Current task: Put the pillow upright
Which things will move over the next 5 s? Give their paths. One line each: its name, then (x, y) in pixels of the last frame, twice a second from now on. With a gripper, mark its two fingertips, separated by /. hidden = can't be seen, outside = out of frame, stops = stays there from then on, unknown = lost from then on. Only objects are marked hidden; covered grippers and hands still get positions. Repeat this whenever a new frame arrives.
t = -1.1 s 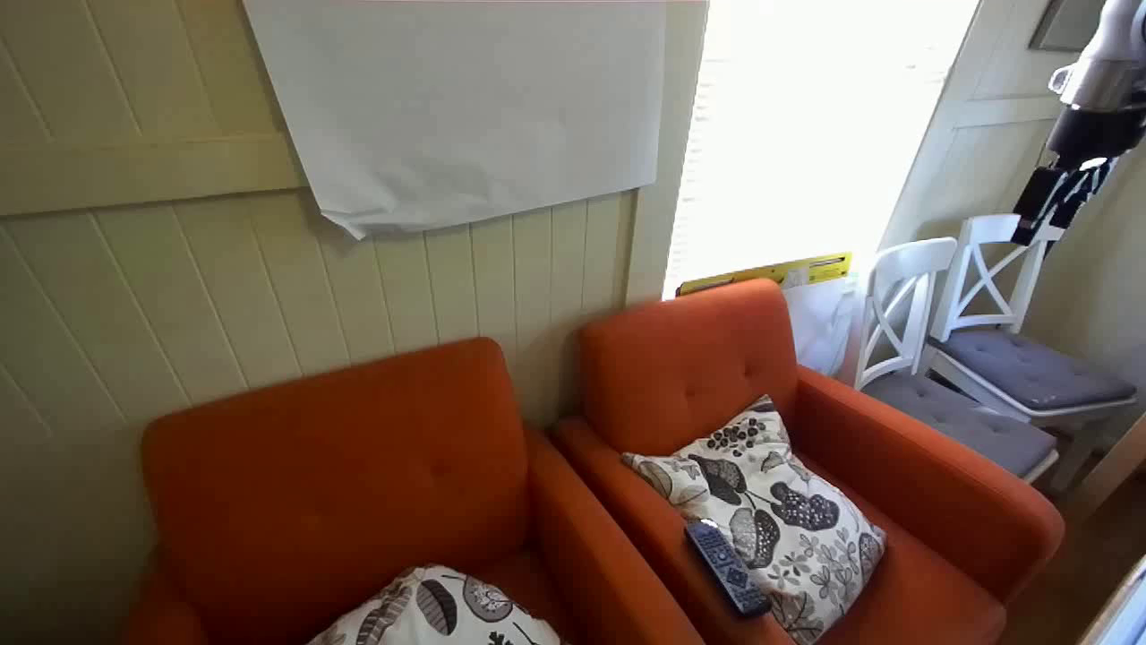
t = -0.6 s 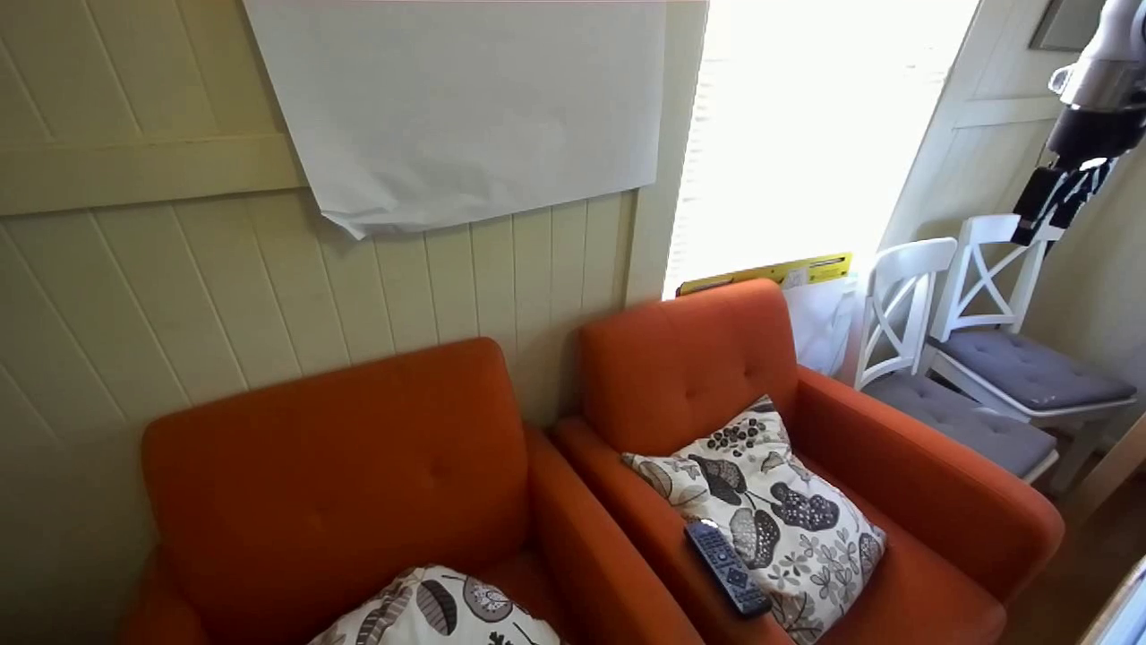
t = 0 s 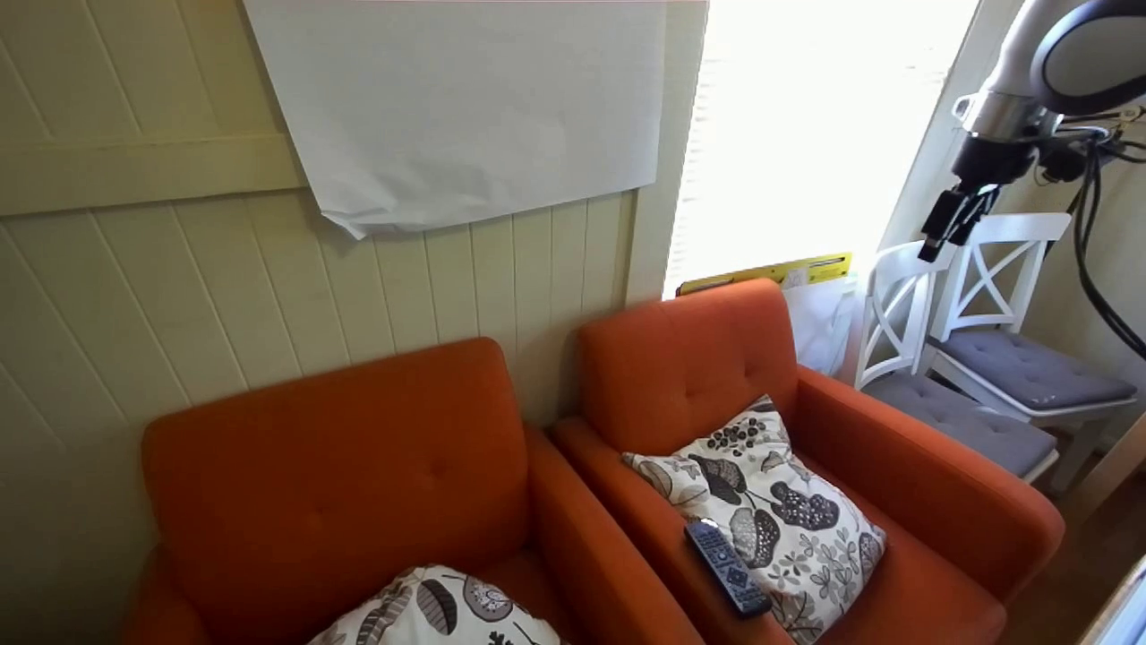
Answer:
gripper: (958, 243)/(929, 259) (871, 279)/(844, 294) (828, 319)/(797, 332) (817, 353)/(779, 358) (810, 358)/(770, 361) (774, 388)/(734, 384) (789, 393)/(749, 386) (798, 422)/(757, 420) (770, 427)/(731, 421) (769, 435)/(735, 430) (760, 434)/(746, 432)

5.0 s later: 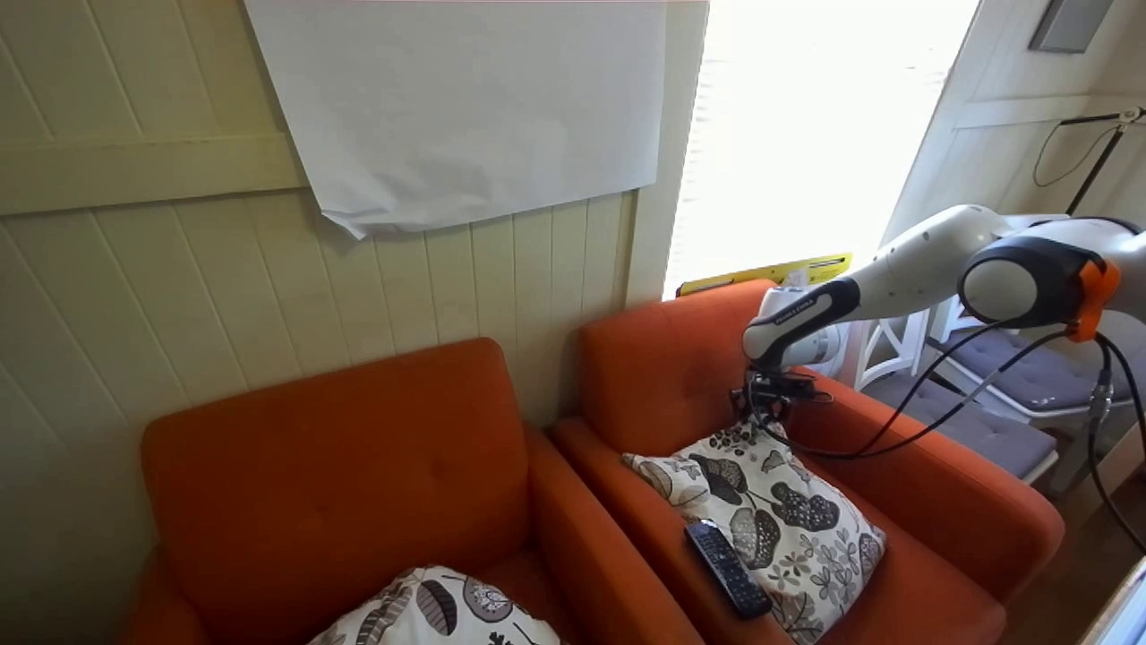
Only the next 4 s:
white leaf-patterned pillow: (766, 516) (767, 515) (770, 507) (757, 475) (751, 432) (750, 417) stops
gripper: (760, 434)/(746, 432) (755, 427)/(752, 426) (760, 404)/(757, 403) (772, 363)/(770, 362) (778, 317)/(776, 315) (785, 305)/(784, 302) (775, 315)/(775, 312) (770, 335)/(760, 317) (834, 329)/(802, 301)

